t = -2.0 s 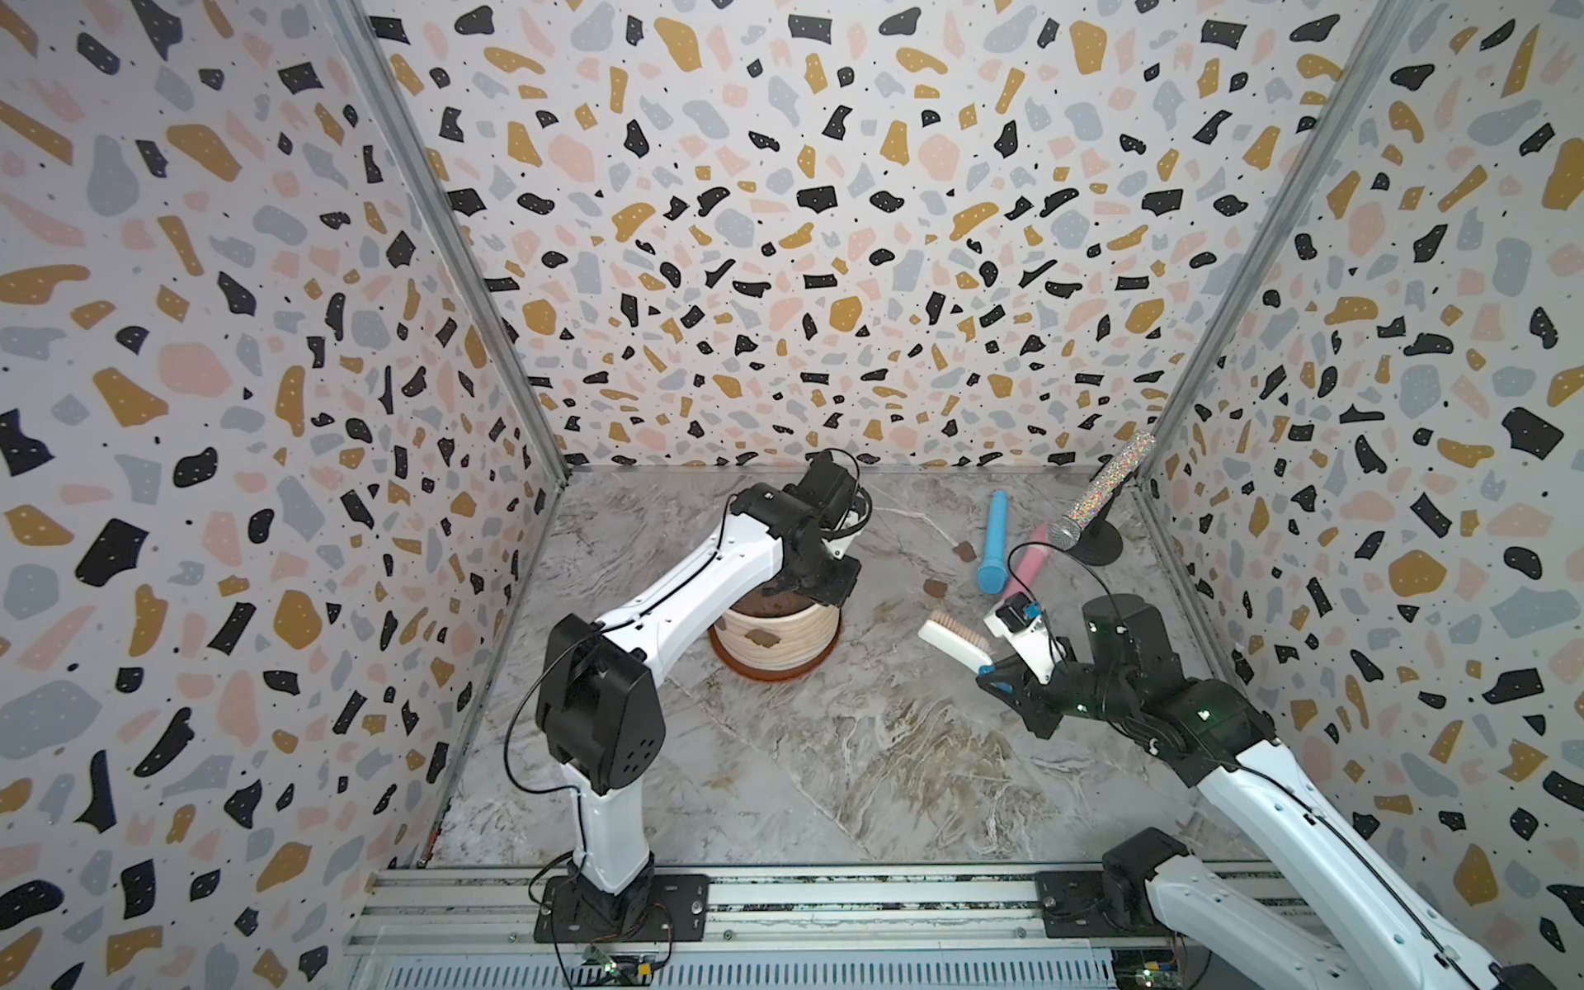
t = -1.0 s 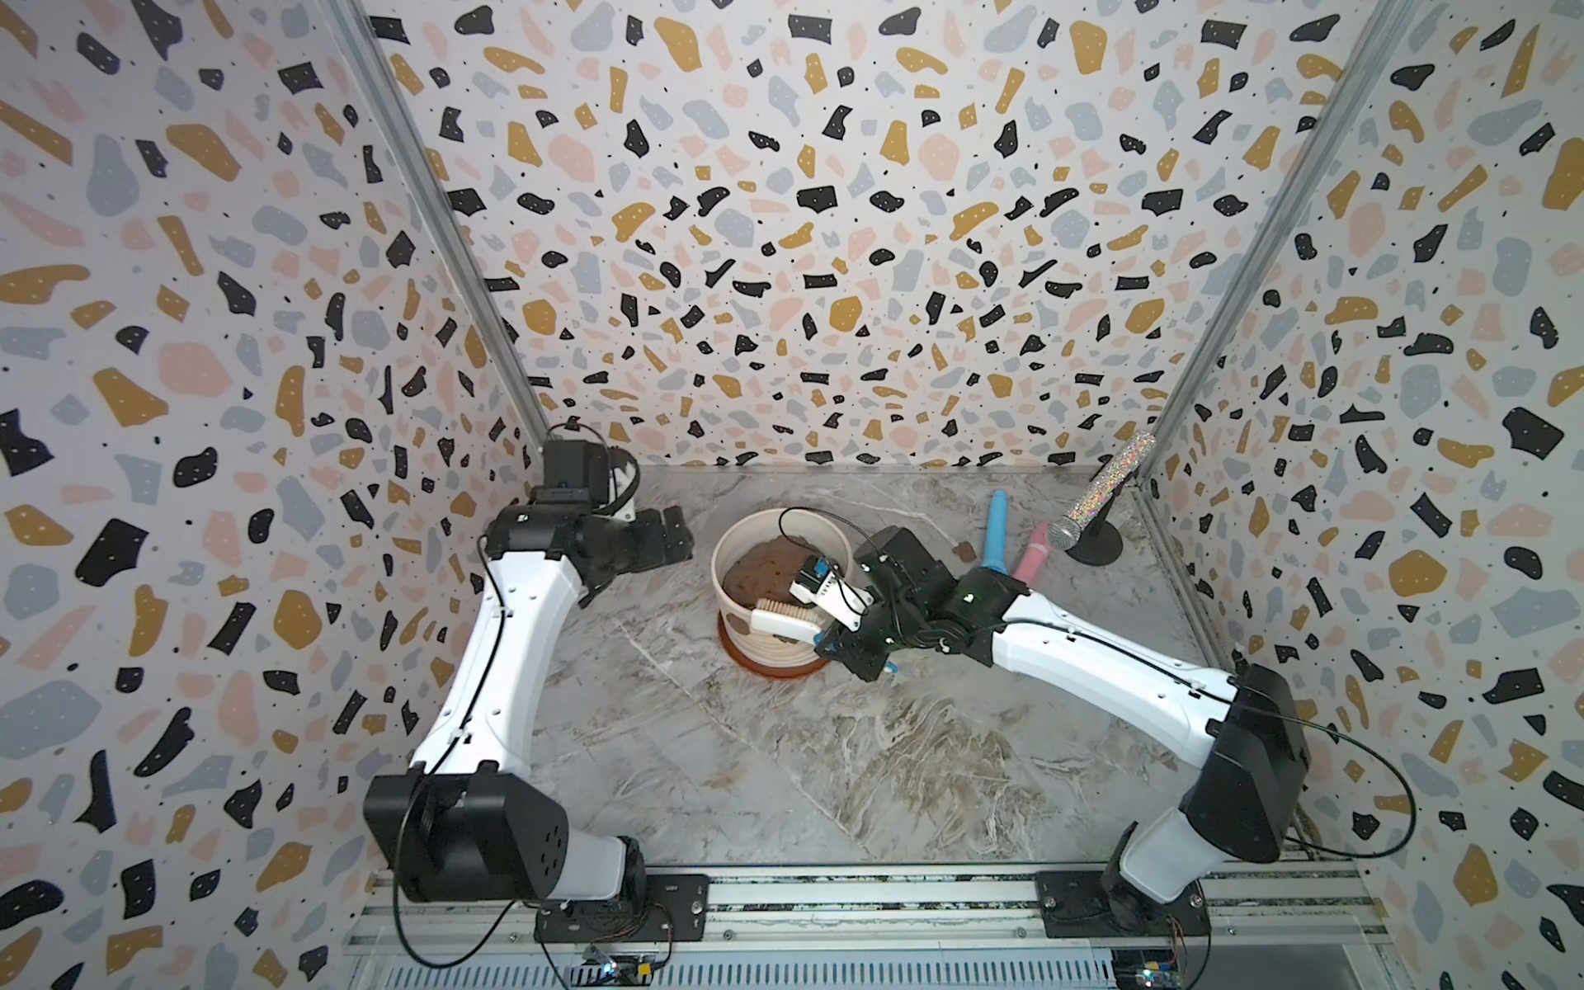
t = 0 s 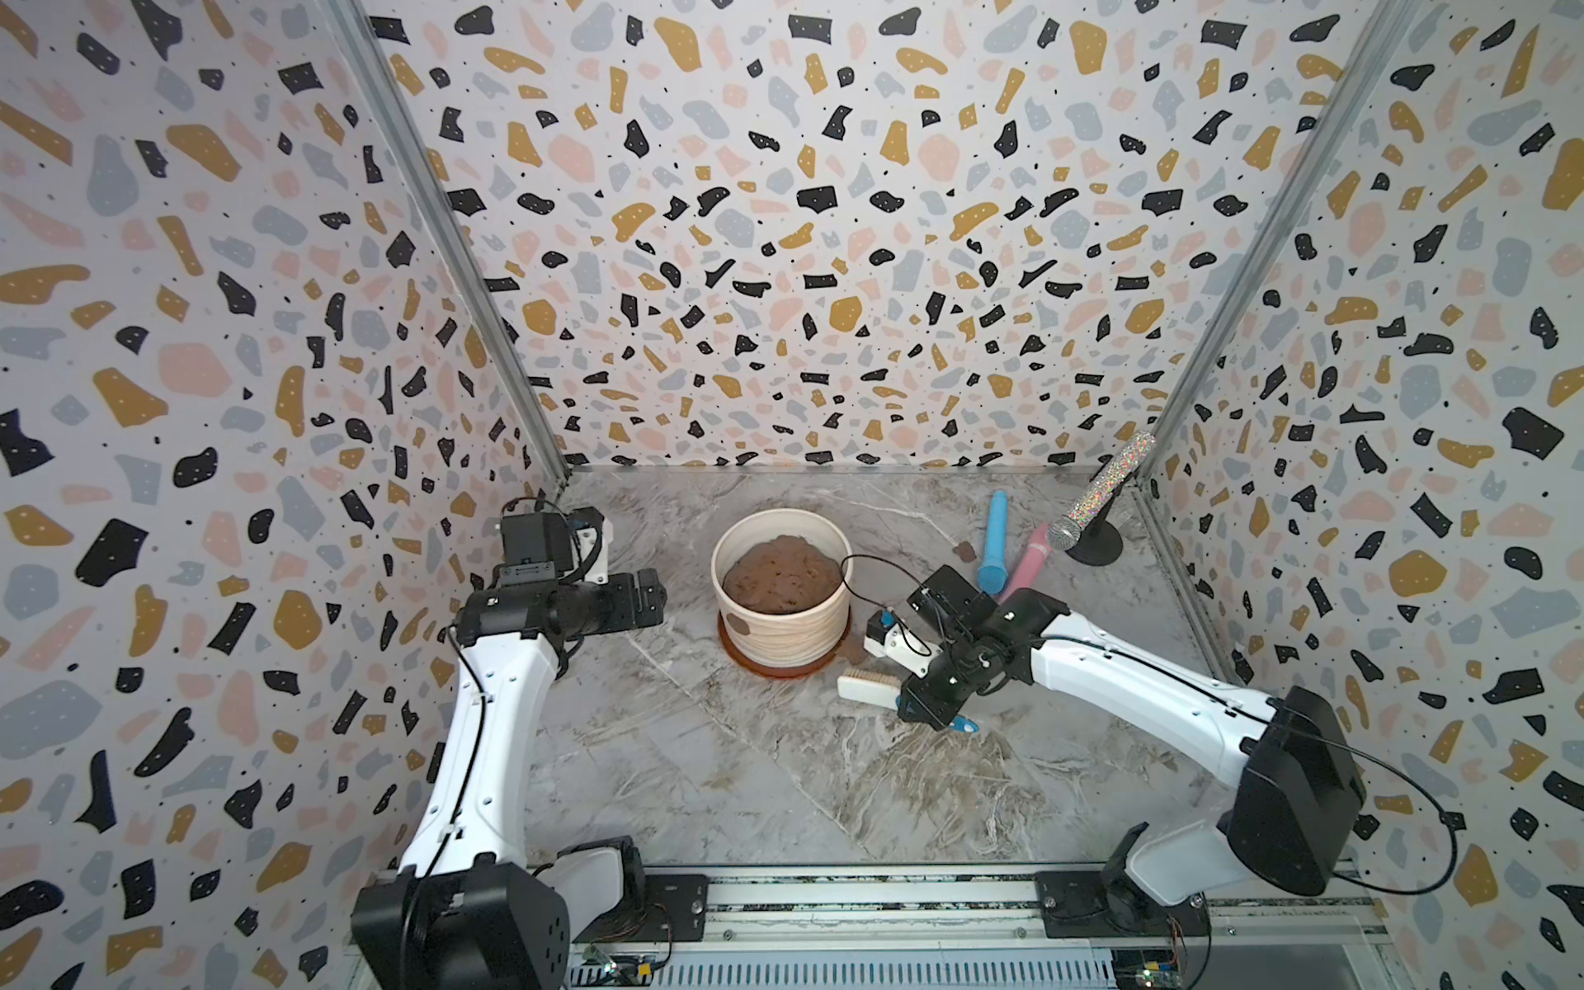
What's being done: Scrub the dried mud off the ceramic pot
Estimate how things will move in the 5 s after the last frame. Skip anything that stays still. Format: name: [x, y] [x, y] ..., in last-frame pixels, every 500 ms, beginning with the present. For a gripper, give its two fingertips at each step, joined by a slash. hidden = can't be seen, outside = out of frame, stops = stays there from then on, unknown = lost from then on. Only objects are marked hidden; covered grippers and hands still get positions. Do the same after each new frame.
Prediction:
scrub brush with blue handle: [906, 703] [927, 677] [949, 651] [951, 656] [958, 656] [983, 648] [931, 693] [827, 688] [826, 675] [874, 684] [922, 685]
dried mud patch: hidden hidden hidden hidden [743, 629] [767, 643] [777, 648] [777, 646] [777, 646] hidden [854, 646]
left gripper: [663, 619]/[661, 587] [707, 637]/[706, 612] [751, 655]/[751, 638] [770, 648]/[772, 633] [782, 631]/[782, 616] [819, 634]/[814, 619] [819, 624]/[809, 611] [750, 587]/[755, 562] [693, 614]/[692, 585] [694, 618]/[694, 593] [702, 621]/[706, 600]
right gripper: [903, 710]/[913, 695] [925, 686]/[937, 672] [946, 661]/[961, 648] [947, 665]/[962, 652] [953, 666]/[968, 651] [975, 658]/[993, 646] [943, 708]/[953, 691] [839, 698]/[844, 681] [832, 686]/[840, 669] [874, 694]/[884, 677] [922, 695]/[932, 680]

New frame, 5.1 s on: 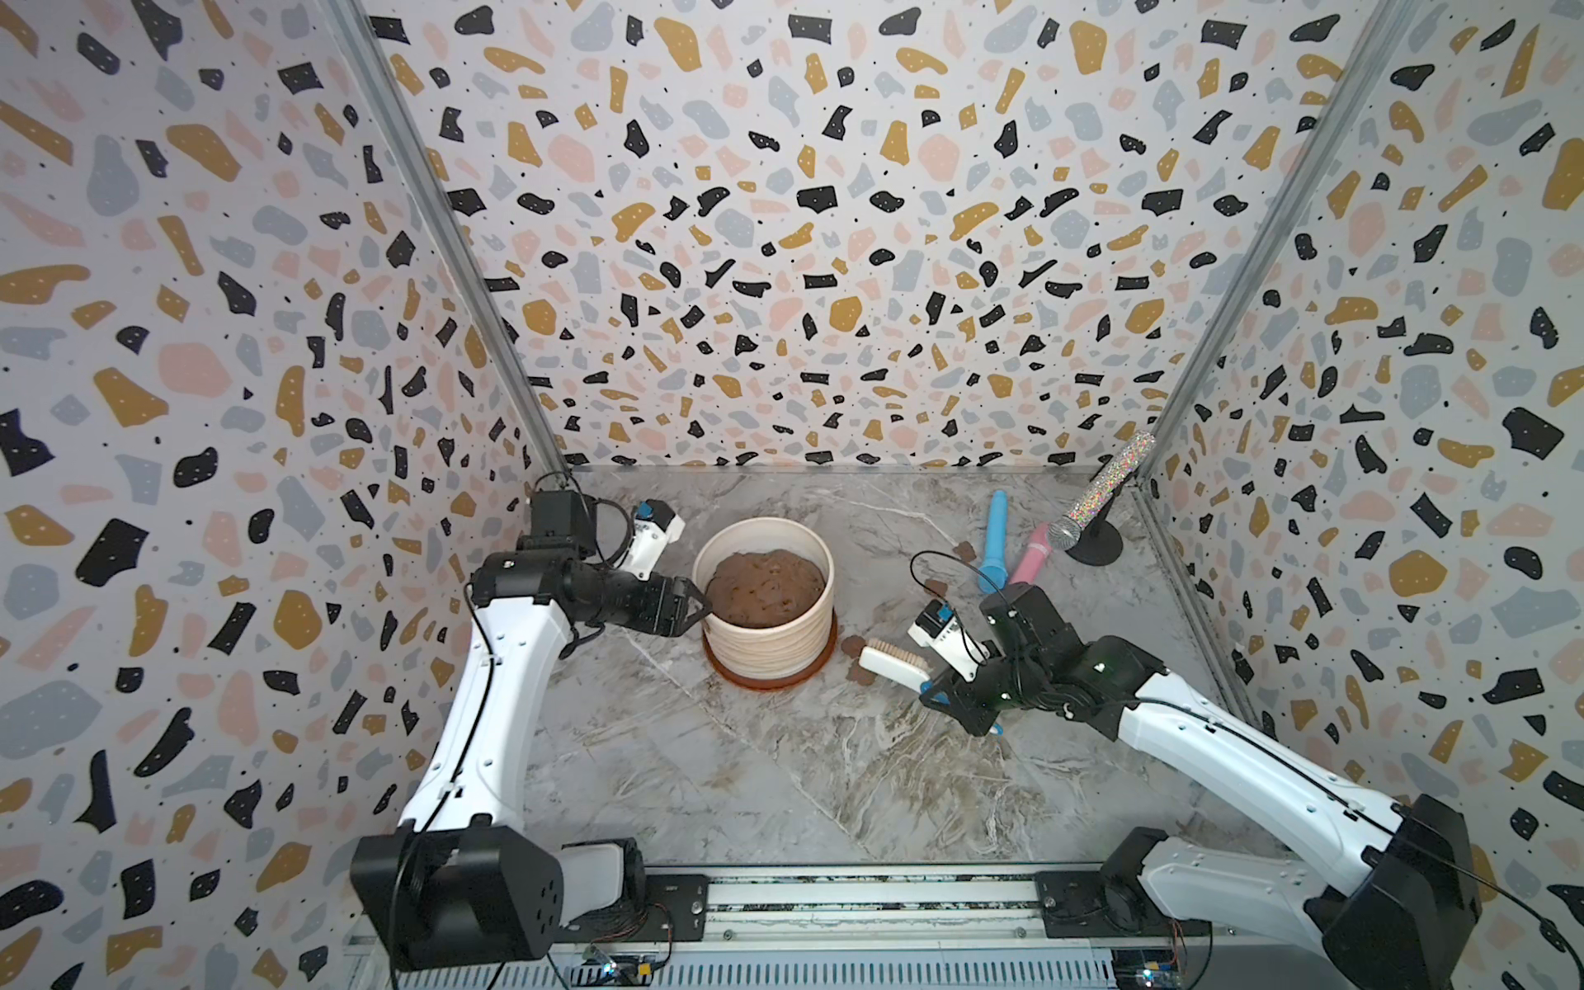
scrub brush with blue handle: [928, 686] [927, 664] [936, 665] [944, 663] [930, 687] [868, 697] [832, 668] [853, 654] [904, 660] [918, 626] [916, 623]
left gripper: [703, 621]/[708, 601] [748, 648]/[749, 635] [757, 643]/[758, 629] [785, 638]/[782, 623] [807, 602]/[796, 592] [813, 580]/[799, 572] [725, 594]/[715, 574] [662, 608]/[657, 577] [679, 616]/[684, 593] [691, 631]/[691, 615] [677, 636]/[678, 621]
right gripper: [928, 695]/[938, 681] [931, 679]/[943, 663] [941, 681]/[953, 666] [951, 681]/[964, 666] [940, 700]/[950, 685] [878, 707]/[884, 691] [839, 678]/[843, 661] [858, 664]/[865, 646] [907, 671]/[918, 656] [915, 637]/[929, 624] [911, 633]/[926, 619]

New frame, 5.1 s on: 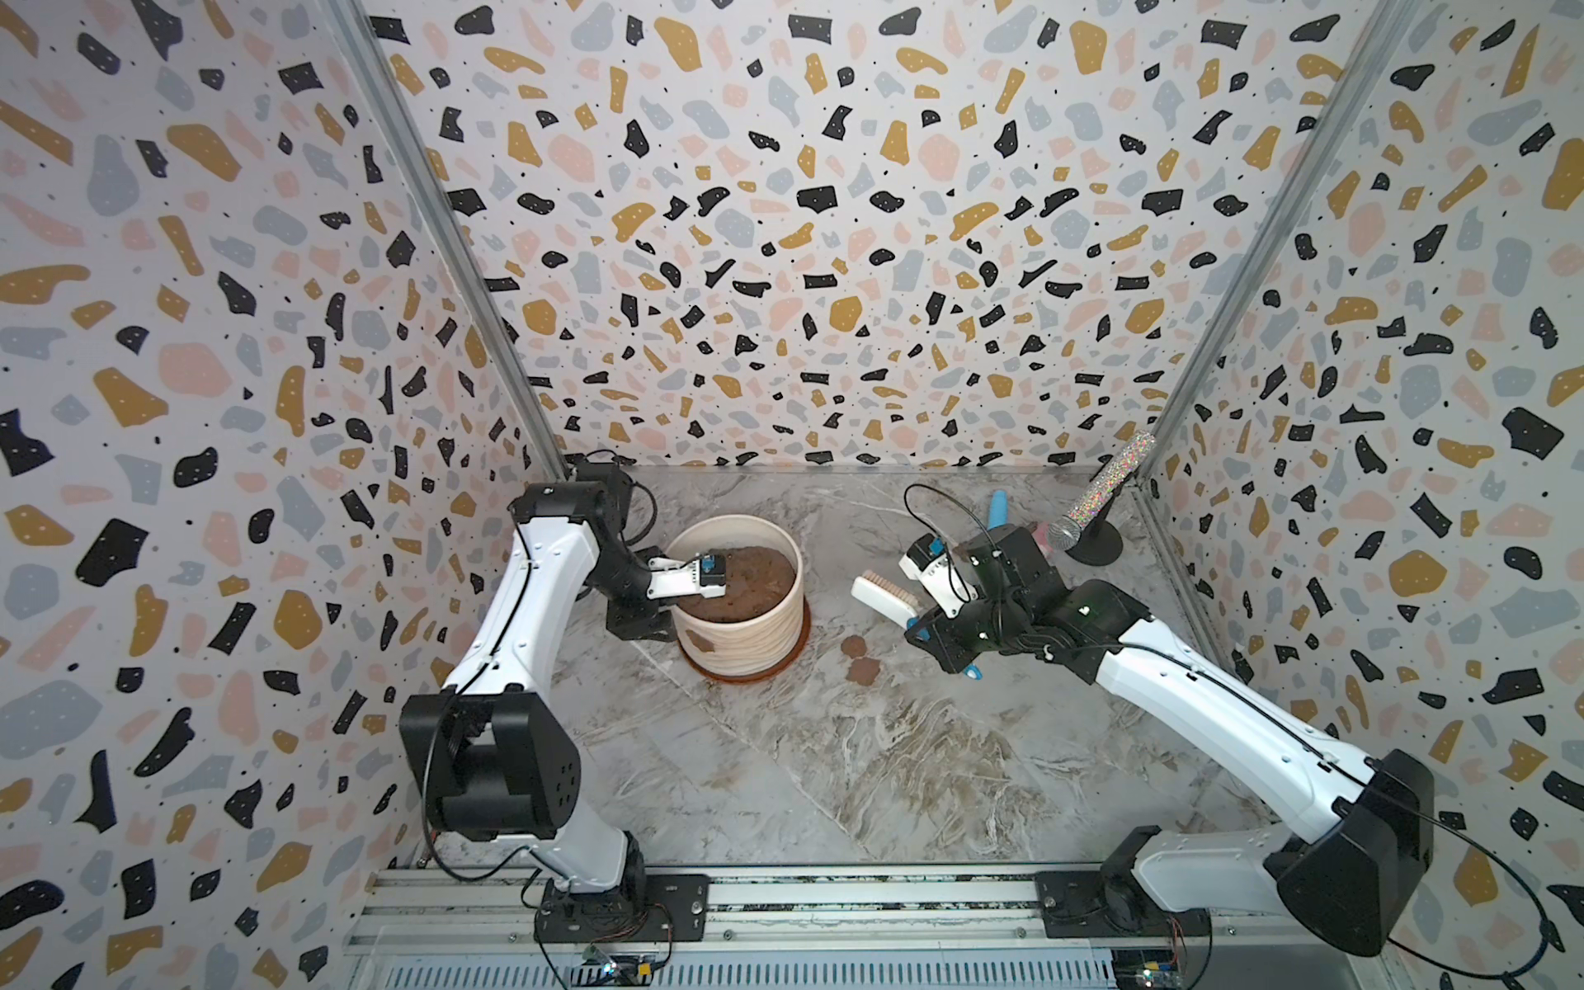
scrub brush with blue handle: [916, 626] [914, 628] [915, 633] [911, 649] [872, 677] [837, 668] [847, 657] [859, 661] [855, 653] [874, 646] [900, 636]
dried mud patch: [700, 641] [702, 641] [718, 641] [760, 637] [785, 635] [789, 633] [791, 631] [792, 631] [792, 631] hidden hidden
left gripper: [671, 636]/[673, 621] [685, 627]/[687, 612] [707, 625]/[709, 610] [752, 625]/[753, 610] [789, 627]/[791, 610] [771, 629]/[775, 611] [753, 633]/[758, 615] stops
right gripper: [911, 636]/[926, 621] [909, 638]/[924, 623] [910, 643]/[925, 630] [914, 662]/[926, 647] [879, 689]/[886, 672] [842, 678]/[847, 661] [849, 667]/[856, 650] [864, 671]/[871, 654] [858, 663]/[866, 645] [876, 656]/[884, 639] [902, 648]/[911, 630]

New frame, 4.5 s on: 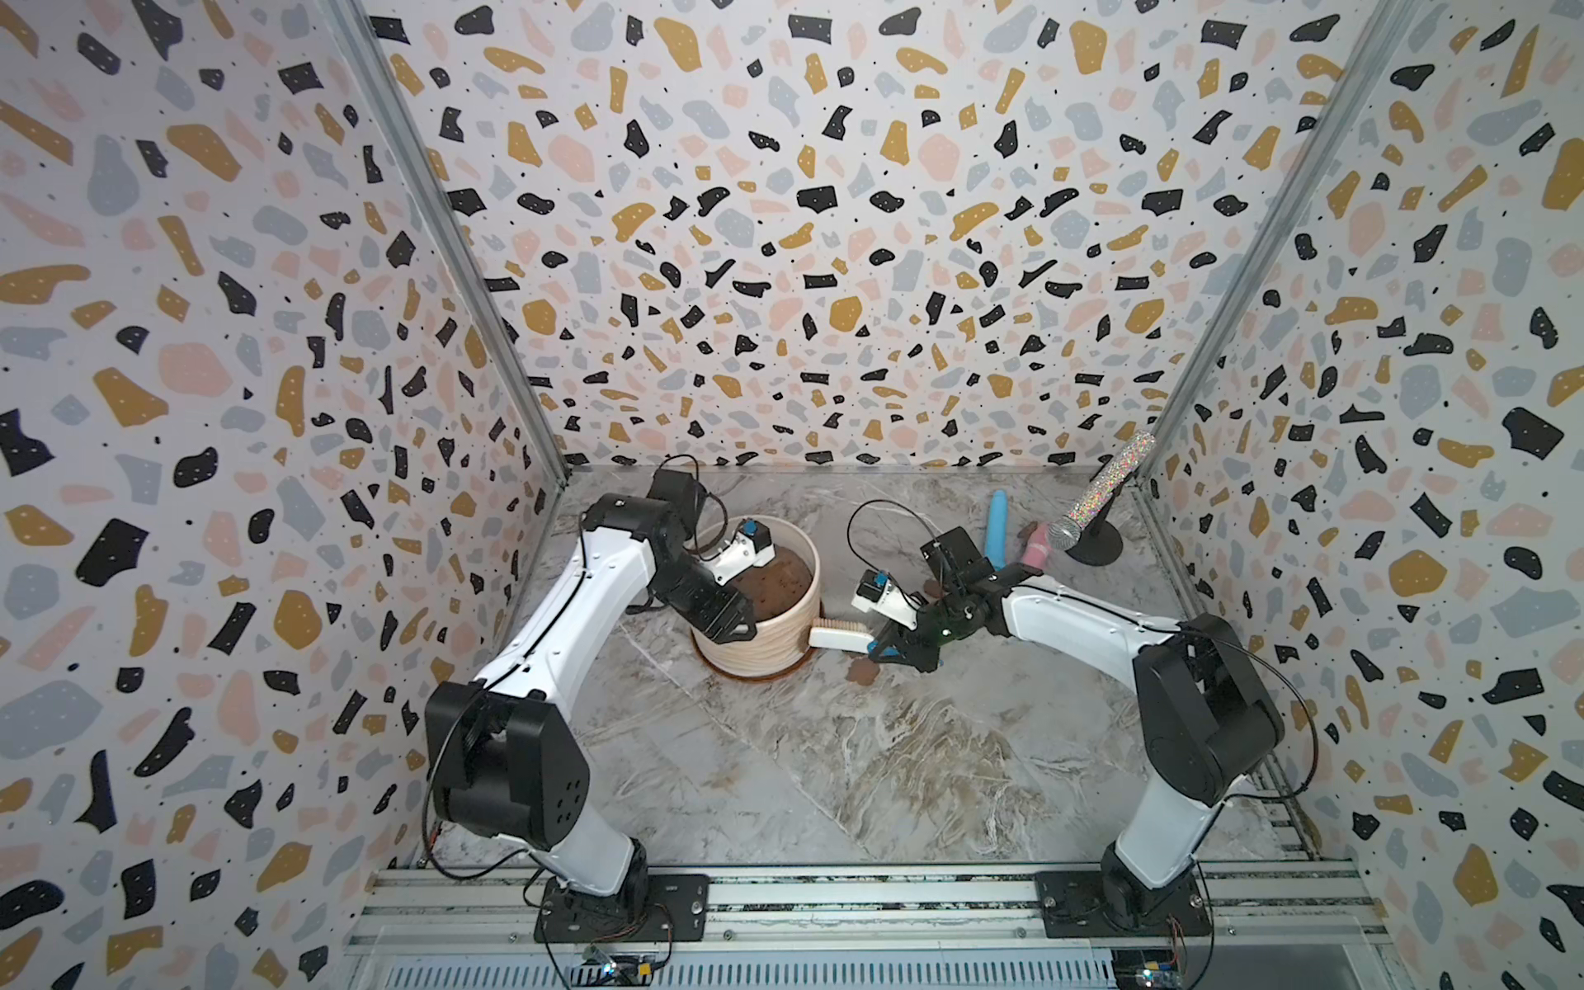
cream ceramic pot: [752, 596] [752, 596] [752, 596] [750, 596] [750, 596] [750, 596] [750, 596] [751, 596] [767, 594] [789, 589] [789, 589]
scrub brush with blue handle: [874, 646] [900, 636] [950, 609] [1025, 669] [1024, 688] [1006, 704] stops
left gripper: [750, 639]/[755, 619] [750, 642]/[755, 622] [735, 634]/[745, 611] [640, 632]/[642, 591] [619, 647]/[619, 604] [625, 655]/[625, 611] [642, 648]/[640, 606] [665, 623]/[662, 585] [693, 603]/[692, 566] [713, 613]/[712, 575] [706, 659]/[704, 618]
right gripper: [876, 656]/[884, 639] [902, 648]/[911, 630] [945, 621]/[960, 609] [1011, 683]/[1030, 677] [1009, 701]/[1032, 698] [996, 701]/[1025, 704] [1002, 661]/[1016, 636] [1013, 642]/[1018, 601] [1018, 650]/[1021, 609] [1024, 662]/[1024, 624] [1035, 661]/[1035, 627]

